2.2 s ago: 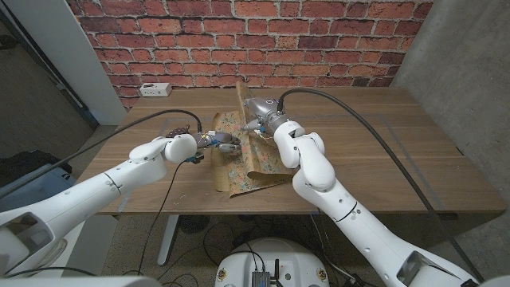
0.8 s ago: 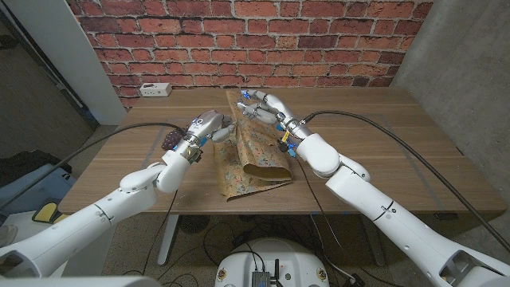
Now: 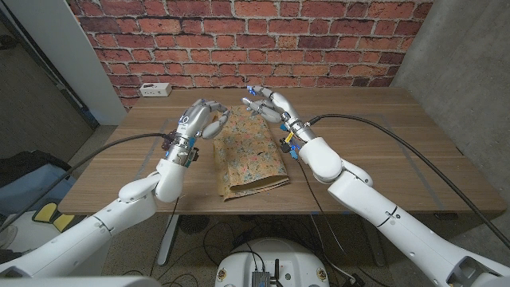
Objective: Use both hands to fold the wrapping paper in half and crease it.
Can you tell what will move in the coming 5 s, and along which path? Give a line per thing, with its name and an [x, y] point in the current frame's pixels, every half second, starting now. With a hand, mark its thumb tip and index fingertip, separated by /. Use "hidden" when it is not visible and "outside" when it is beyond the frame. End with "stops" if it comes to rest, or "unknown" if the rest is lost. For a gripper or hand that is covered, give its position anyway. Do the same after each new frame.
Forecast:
left robot hand: [227, 116]/[229, 111] [229, 126]/[233, 120] [233, 136]/[237, 130] [236, 147]/[241, 140] [238, 156]/[242, 143] [238, 160]/[243, 146] stops
right robot hand: [243, 99]/[248, 88] [245, 98]/[250, 86] [245, 97]/[250, 85] [245, 96]/[249, 84] [247, 97]/[252, 87] [253, 107]/[256, 99] [259, 121]/[262, 112] [258, 129]/[260, 120] [256, 138]/[259, 128] [254, 143]/[258, 132] [254, 147]/[258, 135]

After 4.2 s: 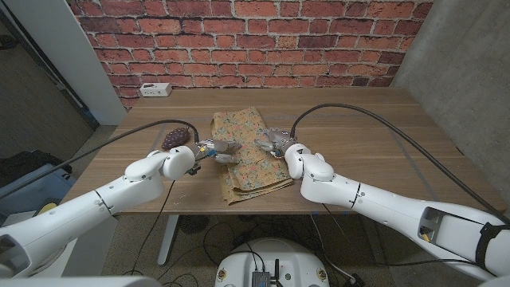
floral wrapping paper: [250, 155] [249, 154] [248, 153] [248, 153] [251, 155] [254, 157] [256, 159] stops
right robot hand: [255, 141]/[258, 131] [254, 145]/[258, 134] [253, 149]/[258, 136] [252, 150]/[258, 138] [252, 145]/[257, 134] [251, 139]/[256, 130] [251, 136]/[255, 127] [253, 142]/[257, 129] [252, 138]/[258, 125] [250, 124]/[260, 112] [253, 128]/[261, 116]

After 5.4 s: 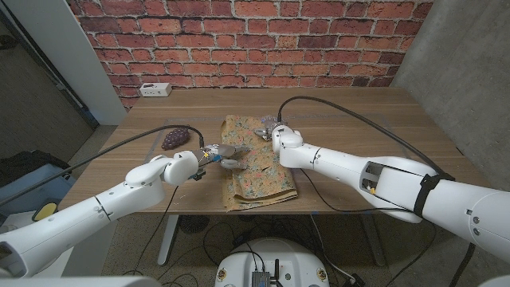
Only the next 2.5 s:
left robot hand: [246, 167]/[250, 149] [247, 166]/[251, 149] [247, 166]/[251, 148] [248, 165]/[252, 148] [250, 153]/[251, 134] [246, 136]/[245, 119]
right robot hand: [255, 132]/[261, 120] [255, 130]/[261, 118] [254, 129]/[261, 117] [252, 118]/[262, 106] [254, 107]/[264, 96] [259, 97]/[269, 88]

